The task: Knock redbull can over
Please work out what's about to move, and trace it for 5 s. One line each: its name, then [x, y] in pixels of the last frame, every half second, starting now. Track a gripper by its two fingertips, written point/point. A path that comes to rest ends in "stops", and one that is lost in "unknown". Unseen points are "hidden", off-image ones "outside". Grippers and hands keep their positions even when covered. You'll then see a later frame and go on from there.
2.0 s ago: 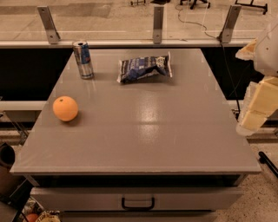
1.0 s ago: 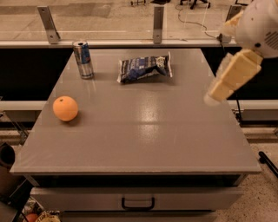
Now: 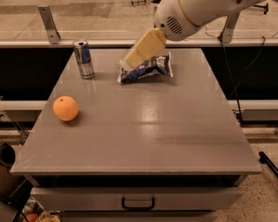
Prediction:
robot gripper: [125, 67]/[154, 12] [117, 63]/[149, 15] [111, 58]/[142, 16] [103, 61]/[134, 22] [94, 66]/[126, 29] [85, 67]/[119, 34] [79, 69]/[113, 38] [74, 70]/[106, 41] [68, 70]/[101, 42] [68, 64]/[84, 49] [70, 61]/[78, 52]

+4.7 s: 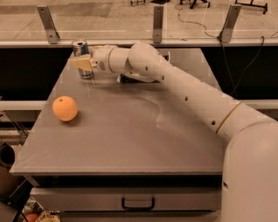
redbull can: [83, 59] [80, 60] [79, 60] [80, 60] [83, 56] [87, 50] [90, 45] [89, 55] [89, 67] [86, 73] [83, 76]
robot gripper: [71, 62]/[79, 52] [69, 61]/[77, 52] [68, 61]/[76, 52] [69, 59]/[77, 50] [72, 55]/[79, 46] [75, 51]/[82, 42] [79, 47]/[85, 38] [78, 58]/[83, 48] [78, 70]/[83, 60] [75, 79]/[80, 69] [72, 84]/[76, 74]

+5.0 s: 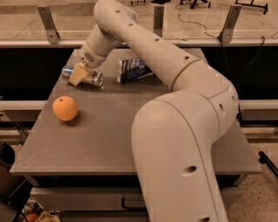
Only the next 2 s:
robot gripper: [72, 84]/[76, 74] [71, 84]/[76, 74] [71, 85]/[76, 75] [69, 86]/[76, 73] [65, 90]/[79, 65]

